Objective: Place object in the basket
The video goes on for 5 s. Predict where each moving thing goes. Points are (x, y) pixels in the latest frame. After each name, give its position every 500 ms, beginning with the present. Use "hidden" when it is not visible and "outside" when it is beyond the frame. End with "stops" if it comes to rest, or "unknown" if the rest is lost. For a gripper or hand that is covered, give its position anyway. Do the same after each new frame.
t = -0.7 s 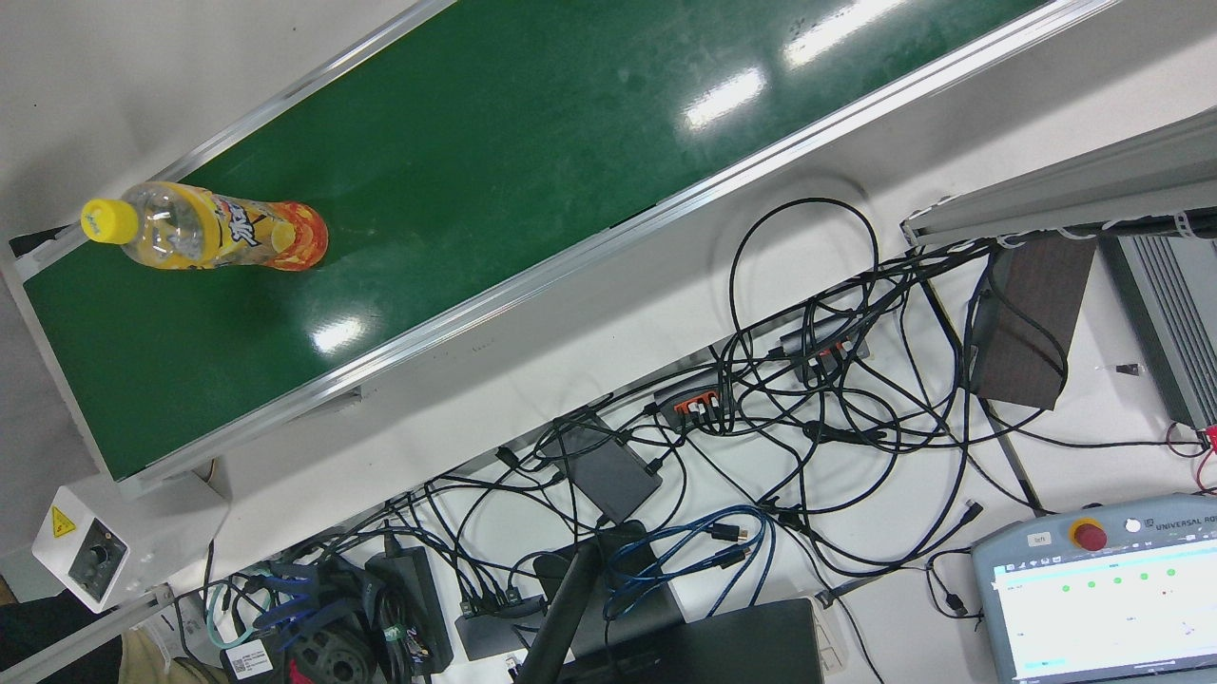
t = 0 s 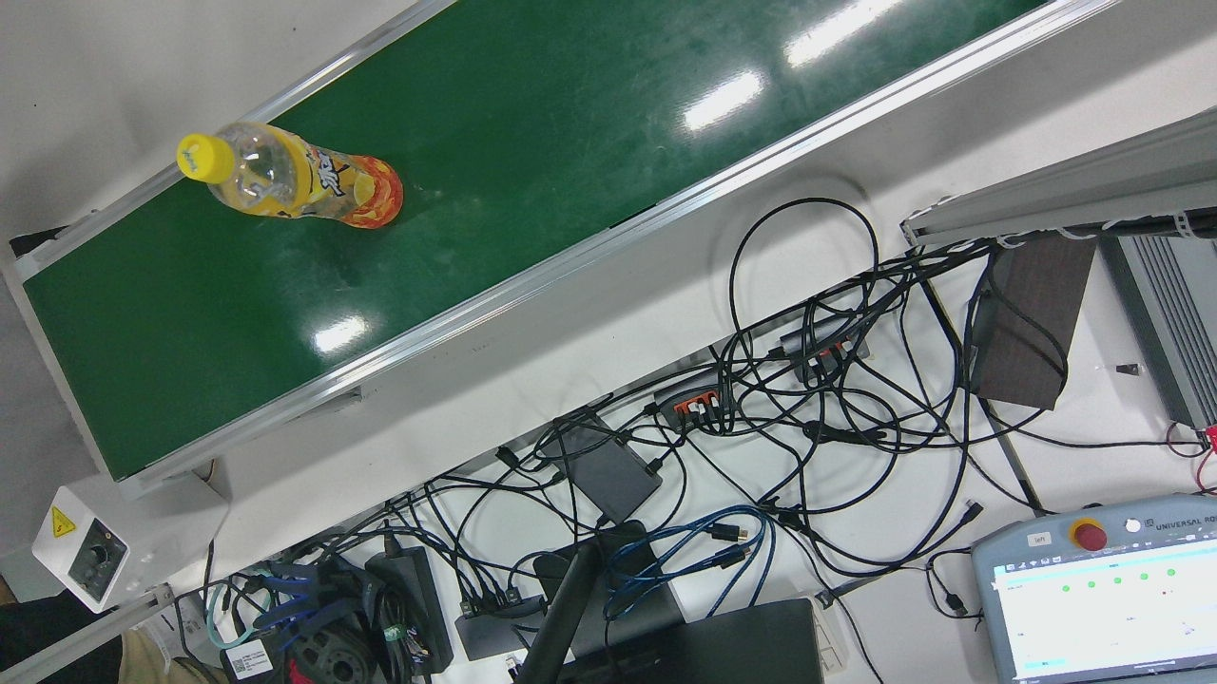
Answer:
iced tea bottle with yellow cap: (295, 177) (363, 135) (430, 94) (499, 53) (571, 19) (645, 0) hidden hidden hidden hidden hidden

